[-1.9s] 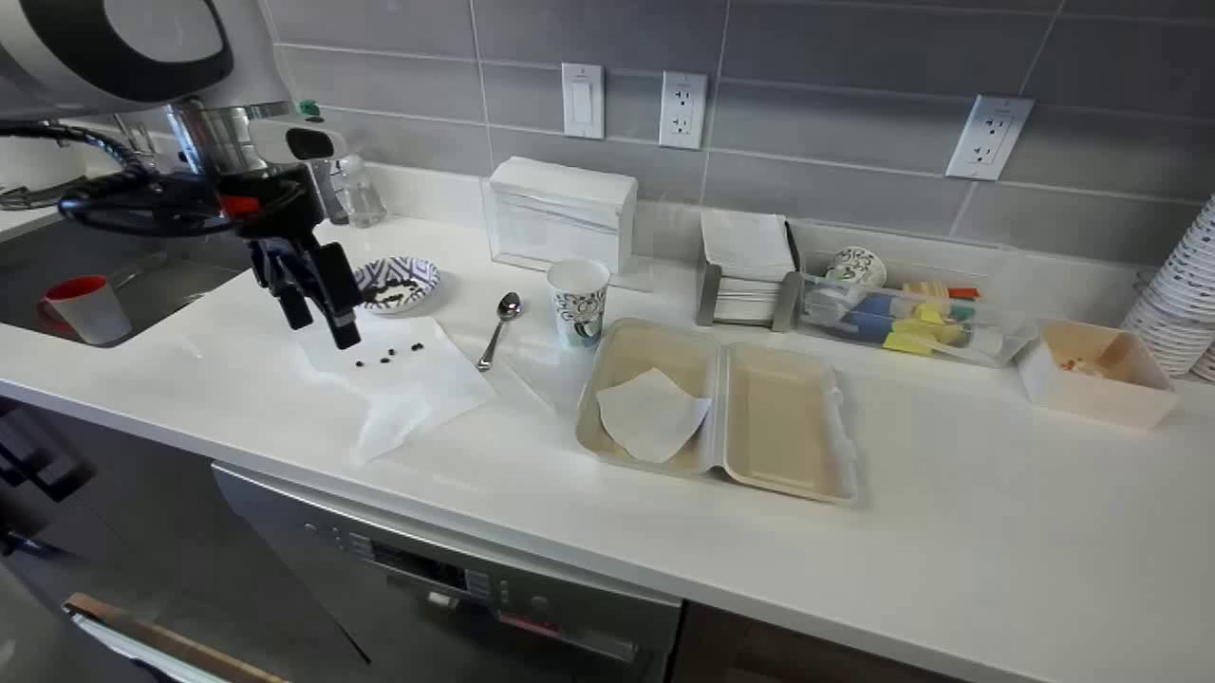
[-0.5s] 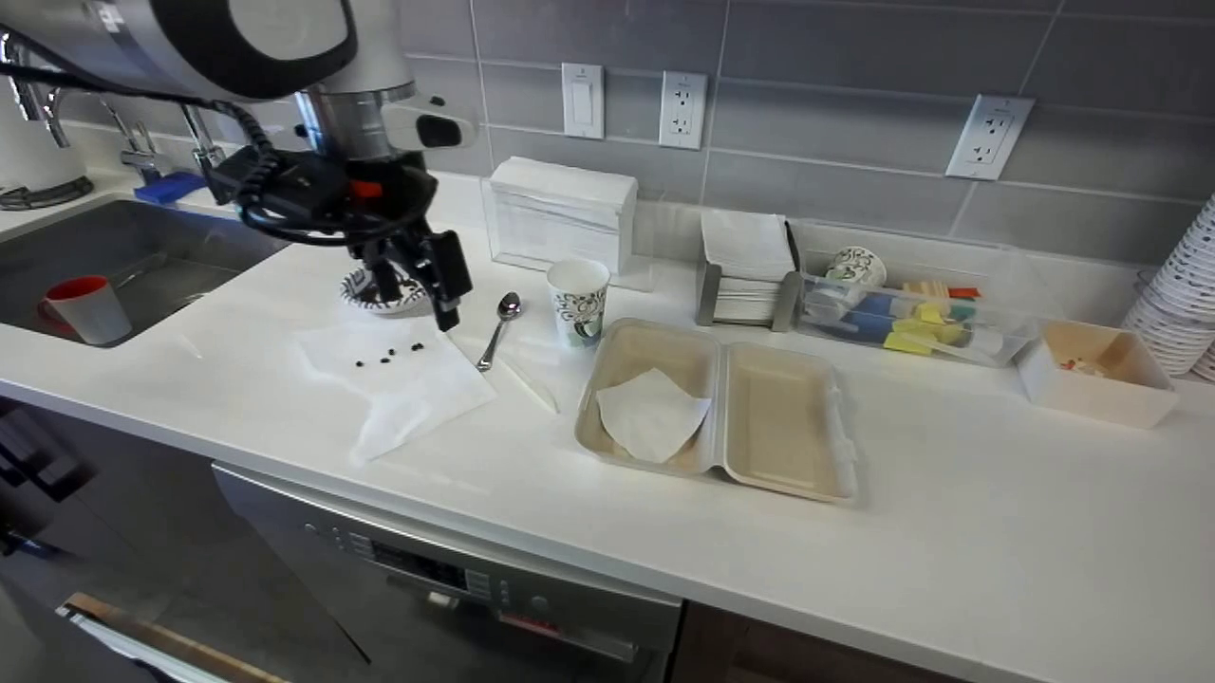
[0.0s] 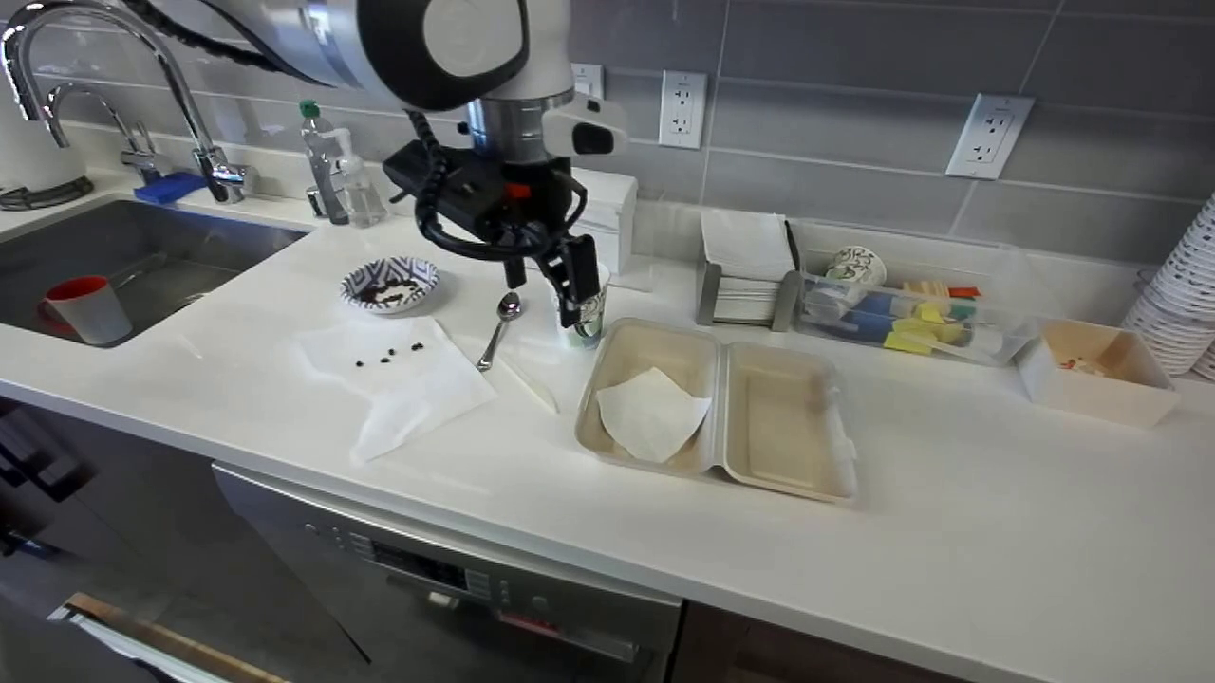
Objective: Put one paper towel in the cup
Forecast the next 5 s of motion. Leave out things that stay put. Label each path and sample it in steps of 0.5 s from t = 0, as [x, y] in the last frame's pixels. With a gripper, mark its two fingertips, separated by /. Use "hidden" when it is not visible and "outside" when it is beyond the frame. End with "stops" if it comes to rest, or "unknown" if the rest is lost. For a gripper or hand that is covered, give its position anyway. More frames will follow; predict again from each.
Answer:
white paper towel: [651, 414] [651, 414] [651, 414] [651, 414] [651, 414] [651, 411] [651, 408] [651, 404] [654, 393] [656, 380] [635, 356]
gripper: [570, 323]/[520, 290] [628, 353]/[589, 313] [656, 386]/[620, 343] [657, 394]/[623, 351] [660, 389]/[626, 346] [662, 396]/[632, 356] [657, 398]/[637, 371] [656, 390]/[647, 378] [653, 381]/[653, 381] [655, 344]/[655, 343] [624, 317]/[623, 317]

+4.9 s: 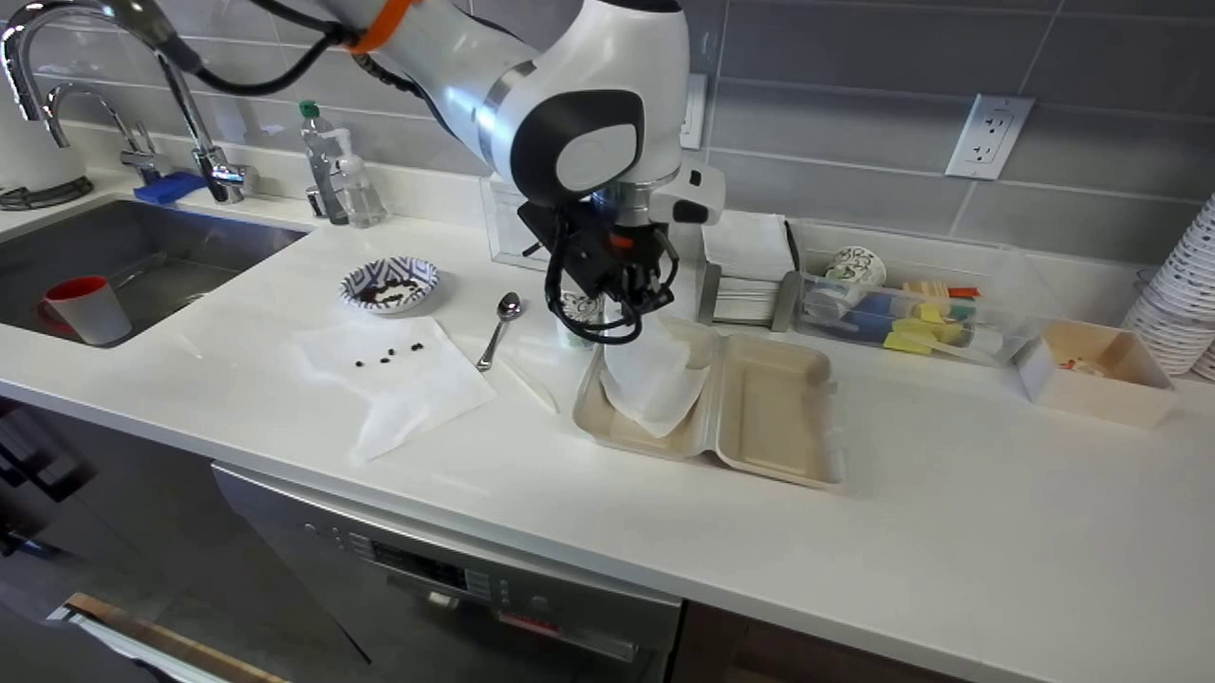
white paper towel: [642, 362] [618, 336] [606, 285] [585, 249] [564, 213] [561, 216] [569, 245] [576, 267] [579, 283] [581, 292] [582, 298]
gripper: [632, 323]/[631, 323] [598, 297]/[597, 297] [594, 241]/[593, 240] [592, 163]/[592, 163] [554, 134]/[554, 134] [534, 160]/[534, 159] [554, 193]/[554, 193] [573, 219]/[573, 219] [579, 251]/[578, 251] [583, 274]/[582, 273] [584, 295]/[583, 295]

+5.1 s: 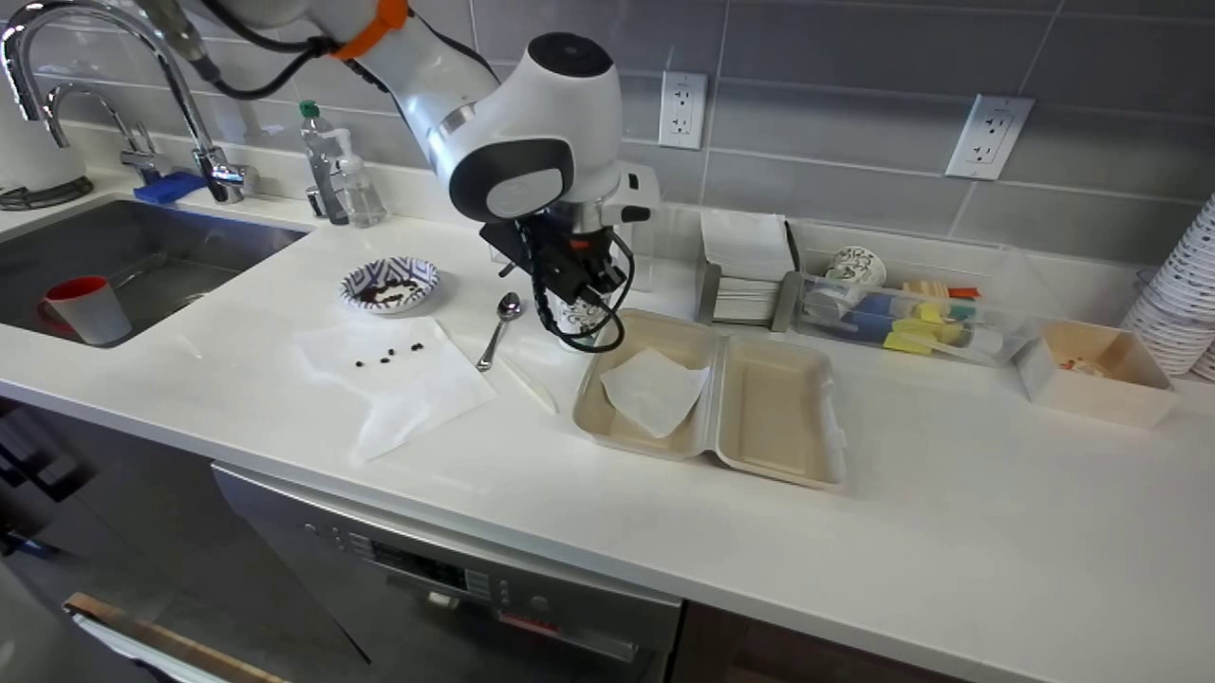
gripper: [585, 297]/[585, 297] [598, 301]/[587, 294] [595, 297]/[566, 282] [573, 282]/[573, 281] [580, 268]/[580, 268] [579, 258]/[578, 258] [580, 274]/[580, 274] [588, 300]/[587, 300] [594, 309]/[594, 309] [600, 305]/[593, 300] [598, 291]/[591, 287]

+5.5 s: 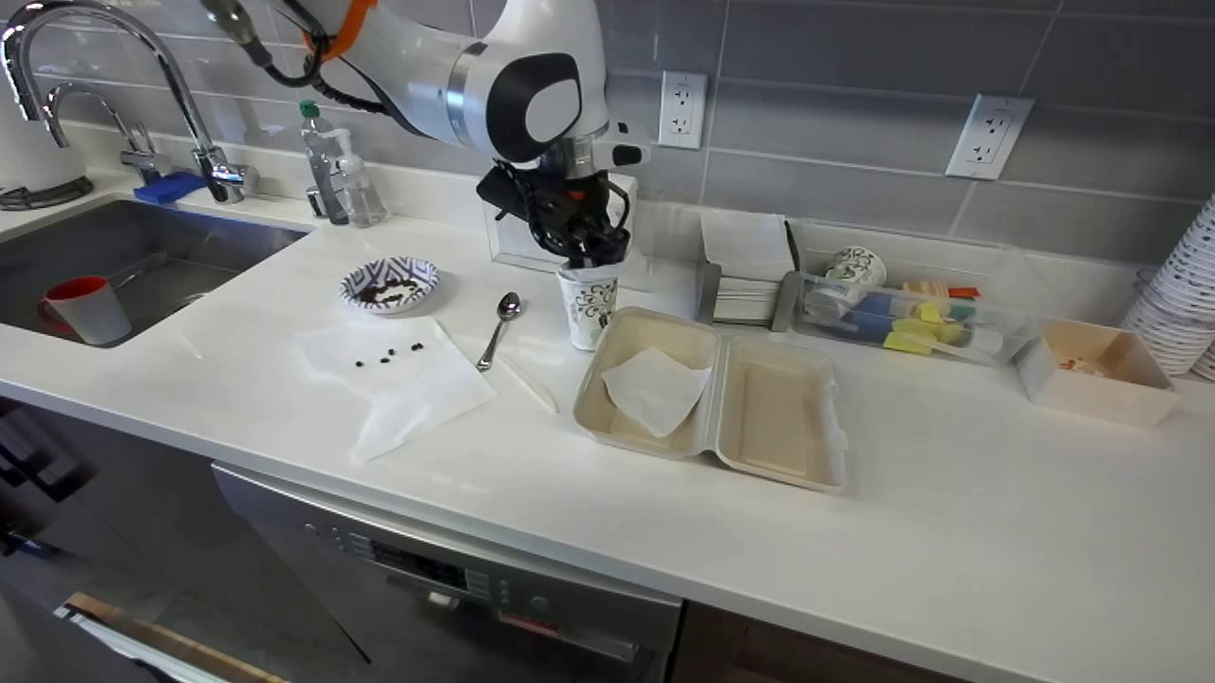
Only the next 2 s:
gripper: [602, 284]/[579, 272] [592, 275]/[585, 272] [596, 269]/[581, 262] [599, 256]/[564, 243] [569, 233]/[512, 219]

